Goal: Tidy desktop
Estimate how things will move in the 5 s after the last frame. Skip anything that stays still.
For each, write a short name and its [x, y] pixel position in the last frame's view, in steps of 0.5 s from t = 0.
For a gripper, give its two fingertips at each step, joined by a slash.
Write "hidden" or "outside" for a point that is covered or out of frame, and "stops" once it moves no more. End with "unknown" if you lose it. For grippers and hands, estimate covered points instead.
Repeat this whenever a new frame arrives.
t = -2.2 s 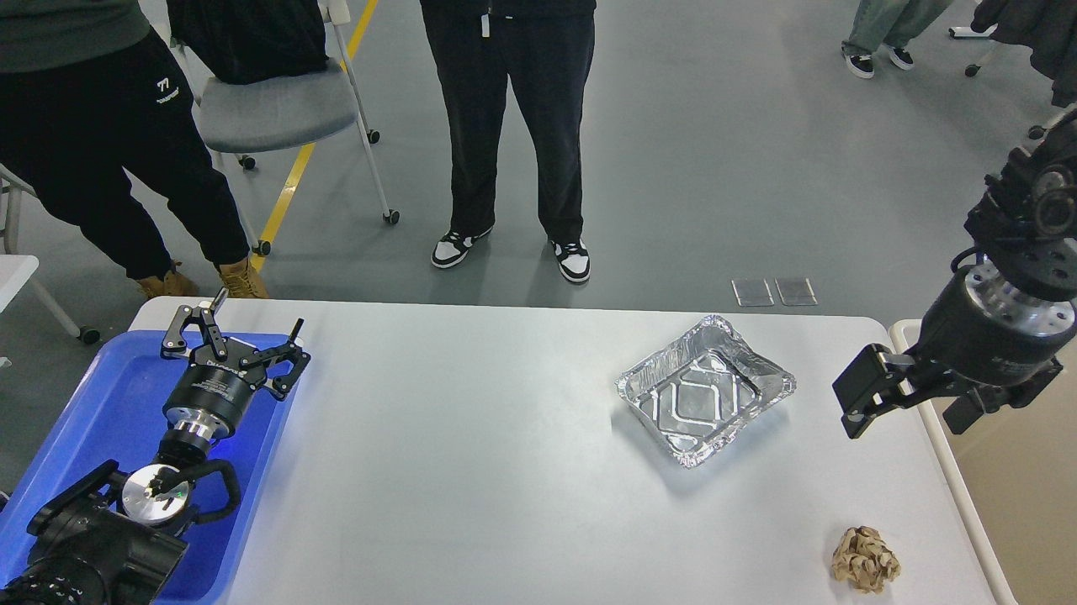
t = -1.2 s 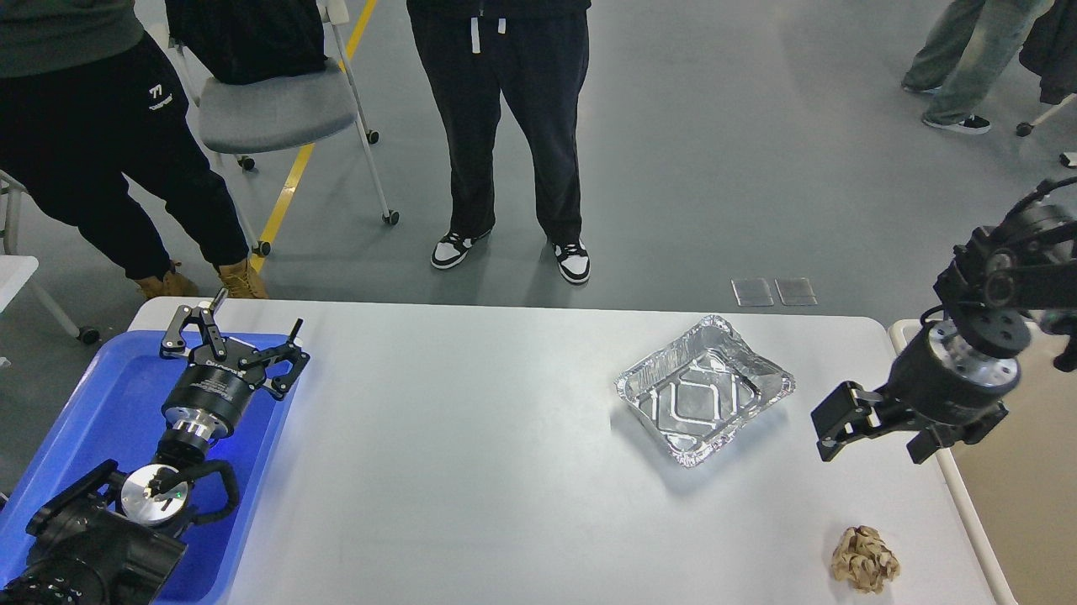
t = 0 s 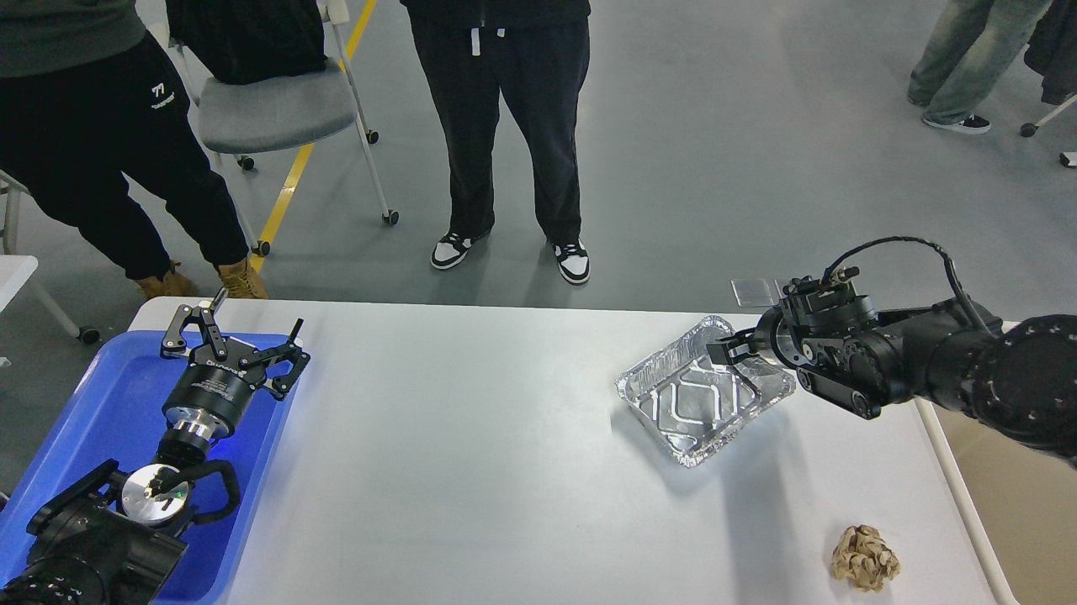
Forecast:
aluminum foil tray: [705, 392] [705, 392] [705, 392] [704, 392] [699, 388] [684, 379] [673, 377] [715, 371] [841, 275] [969, 177] [1075, 97]
robot's right gripper: [716, 338]/[773, 318] [700, 349]/[750, 330] [697, 352]/[738, 334] [722, 359]/[768, 337] [743, 359]/[752, 354] [739, 357]/[739, 357] [718, 369]/[718, 369] [774, 347]/[774, 347] [861, 278]/[861, 278] [1017, 188]/[1017, 188] outside

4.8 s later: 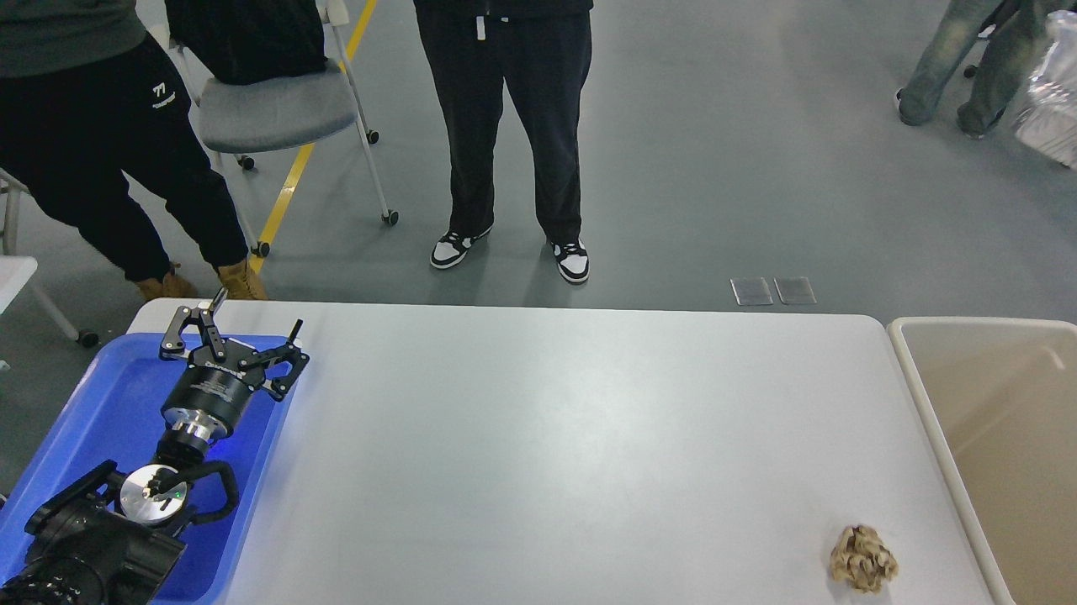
aluminum foil tray: [1075, 97] hidden [1073, 306] [1064, 413] hidden hidden hidden hidden hidden hidden hidden
robot's right gripper: outside outside outside outside outside outside outside [981, 79]/[938, 159] [797, 123]/[826, 186] [757, 237]/[828, 239] [792, 272]/[872, 250]

